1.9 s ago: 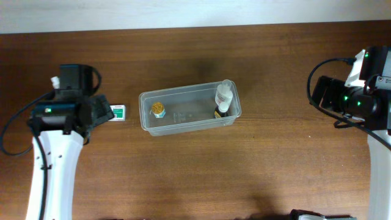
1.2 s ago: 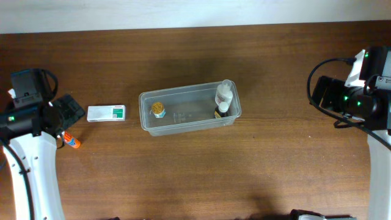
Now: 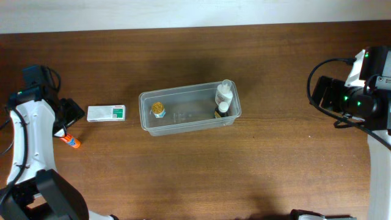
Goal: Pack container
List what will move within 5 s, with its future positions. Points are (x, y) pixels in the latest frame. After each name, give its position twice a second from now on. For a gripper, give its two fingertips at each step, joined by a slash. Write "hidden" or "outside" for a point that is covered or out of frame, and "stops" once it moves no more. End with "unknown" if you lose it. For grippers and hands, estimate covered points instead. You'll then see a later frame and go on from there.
orange tube with white cap: (66, 137) (66, 137) (68, 136) (73, 137) (78, 123) (122, 85) hidden hidden (156, 115) stops
robot's left gripper: (51, 137)/(75, 119) (57, 141)/(75, 127) (61, 137)/(72, 129) (65, 135)/(71, 130) (70, 120)/(76, 115) (120, 79)/(129, 79) (155, 91)/(164, 92) (154, 103)/(162, 104) (155, 106)/(163, 108) (155, 107)/(162, 109) (149, 114)/(161, 117)

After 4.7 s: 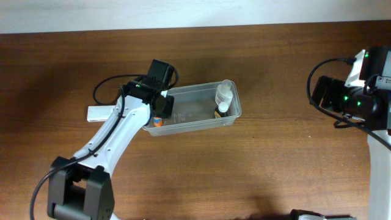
robot's left gripper: (154, 107)/(162, 109) (148, 114)/(161, 117) (146, 105)/(165, 108) (128, 70)/(157, 71) (81, 107)/(110, 93) (93, 121)/(111, 97) (106, 116)/(119, 91) (85, 83)/(105, 60) (98, 114)/(119, 95) (103, 119)/(124, 101) (115, 121)/(132, 98)

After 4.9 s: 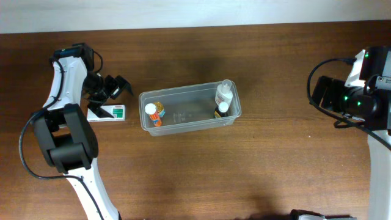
white and green medicine box: (106, 113) (106, 113) (106, 113) (107, 114) (108, 116) (105, 116) (105, 115) (107, 115) (109, 115) (103, 101) (97, 89)
robot's left gripper: (115, 116)/(133, 95) (105, 126)/(120, 105) (103, 126)/(116, 105) (103, 125)/(119, 105) (96, 119)/(119, 105) (93, 103)/(118, 97) (96, 119)/(122, 113) (105, 118)/(120, 114) (104, 118)/(119, 114) (97, 103)/(113, 99) (109, 76)/(125, 74)

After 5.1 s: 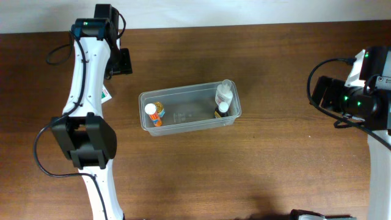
white and green medicine box: (97, 87) (97, 87) (97, 87) (96, 87) (96, 85) (92, 65) (144, 58) (182, 67) (186, 86) (187, 105) (187, 111)
robot's left gripper: (110, 75)/(127, 73) (85, 77)/(104, 64) (81, 88)/(97, 75) (88, 94)/(105, 83) (93, 92)/(103, 85) (88, 68)/(100, 62) (143, 51)/(157, 52) (185, 56)/(198, 63) (180, 69)/(192, 78) (187, 84)/(196, 97) (187, 80)/(198, 94)

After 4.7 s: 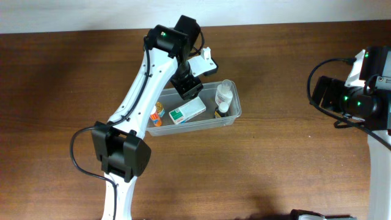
robot's left gripper: (187, 84)/(196, 97) (173, 69)/(196, 93) (117, 85)/(158, 108) (135, 122)/(170, 134) (144, 140)/(175, 149) (146, 130)/(176, 141) (115, 117)/(150, 128) (106, 131)/(141, 139) (100, 136)/(136, 140) (99, 140)/(133, 143) (99, 140)/(133, 143)

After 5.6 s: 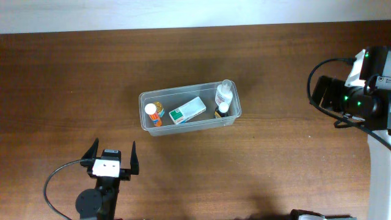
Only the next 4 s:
robot's right gripper: (315, 91)/(351, 102) (315, 91)/(351, 102) (316, 92)/(353, 103) (340, 129)/(387, 138) (326, 116)/(369, 119) (295, 124)/(330, 123) (283, 129)/(314, 130) (280, 133)/(311, 132) (280, 133)/(312, 132)

